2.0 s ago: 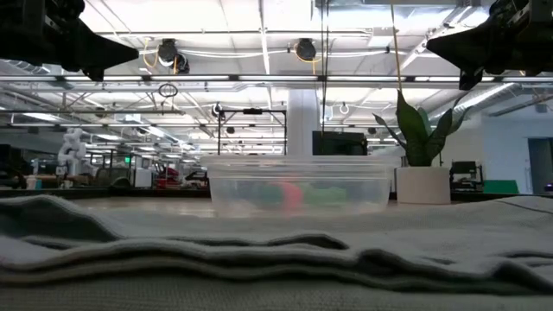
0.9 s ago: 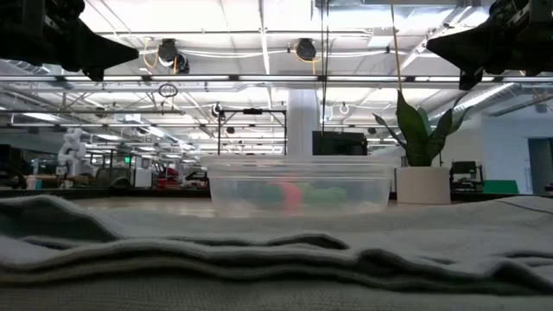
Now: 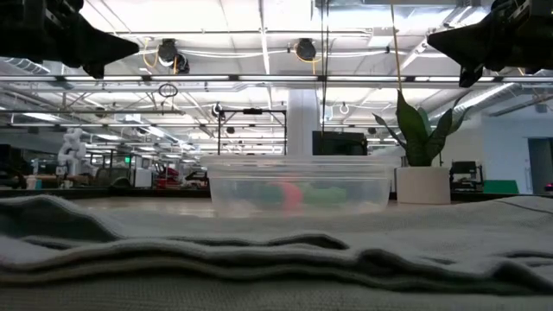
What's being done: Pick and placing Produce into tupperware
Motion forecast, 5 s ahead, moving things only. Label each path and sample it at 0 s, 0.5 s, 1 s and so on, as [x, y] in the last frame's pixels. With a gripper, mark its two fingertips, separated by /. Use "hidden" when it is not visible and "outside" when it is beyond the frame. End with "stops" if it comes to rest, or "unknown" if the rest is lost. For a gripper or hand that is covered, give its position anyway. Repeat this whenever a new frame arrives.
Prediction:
robot's left gripper: [137, 47]/[136, 47] [137, 39]/[137, 39] [167, 32]/[166, 31] [203, 19]/[203, 19] [248, 56]/[248, 56] [274, 91]/[283, 83] [282, 131]/[296, 118] [284, 154]/[303, 142] [278, 157]/[297, 145] [273, 193]/[292, 187] [278, 206]/[296, 202]

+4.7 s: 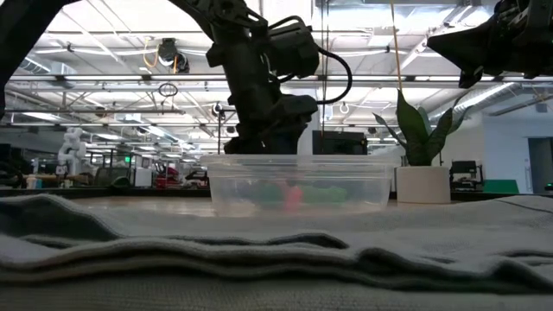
orange toy carrot: [290, 195] [289, 195] [289, 191] [292, 183] [309, 122] [281, 30] [236, 14] [242, 12] [263, 53] [285, 104] [289, 136]
robot's left gripper: [275, 192]/[294, 186] [278, 208]/[296, 205] [283, 206]/[292, 204] [290, 187]/[299, 185] [314, 128]/[319, 125] [285, 35]/[289, 27] [245, 20]/[246, 11] [258, 17]/[255, 1] [287, 63]/[284, 48] [299, 115]/[293, 104] [301, 150]/[294, 143]

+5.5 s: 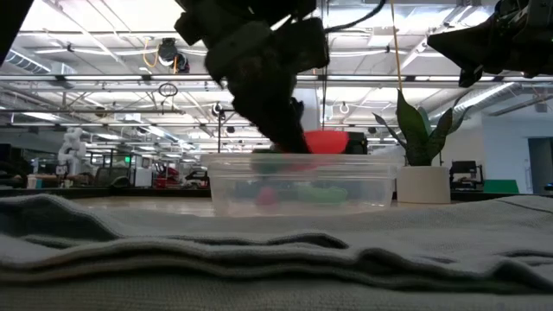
orange toy carrot: [302, 152] [301, 158] [300, 163] [299, 168] [297, 171] [295, 182] [298, 191] stops
robot's left gripper: [311, 165]/[305, 160] [313, 176]/[308, 173] [311, 177]/[306, 176] [311, 177]/[303, 178] [310, 178]/[298, 180] [311, 191]/[298, 195] [310, 204]/[299, 209] [314, 201]/[300, 209] [325, 187]/[312, 193] [302, 150]/[289, 156] [306, 29]/[305, 29]

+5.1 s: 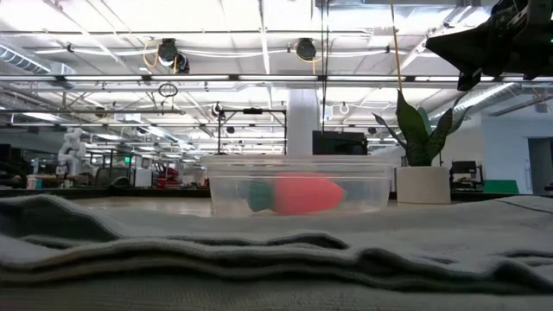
robot's left gripper: outside outside [194, 20]/[194, 20] [172, 64]/[172, 64] [149, 62]/[149, 62] [147, 61]/[147, 61] [148, 55]/[148, 55] [148, 53]/[148, 53] [149, 49]/[149, 49] stops
robot's right gripper: [427, 51]/[427, 51] [426, 53]/[426, 53] [426, 54]/[426, 54] [426, 58]/[426, 58] [426, 60]/[426, 60] [425, 61]/[425, 61] [412, 77]/[412, 77] [385, 75]/[385, 75] [353, 75]/[353, 75] [324, 75]/[324, 75] [307, 91]/[307, 91]

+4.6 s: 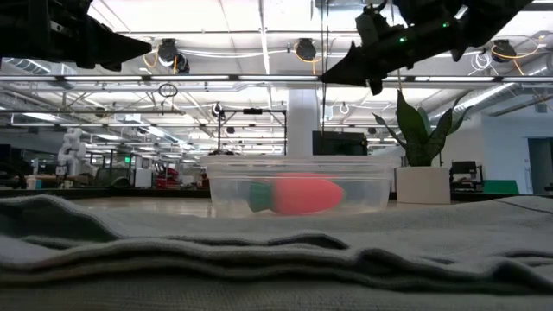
robot's right gripper: [321, 77]/[321, 77] [305, 94]/[305, 94] [303, 95]/[303, 95] [296, 98]/[296, 98] [304, 102]/[304, 102] [309, 108]/[309, 108] [319, 110]/[319, 110] [318, 109]/[318, 109] [317, 107]/[320, 112] [314, 104]/[319, 113] [314, 126]/[320, 133]

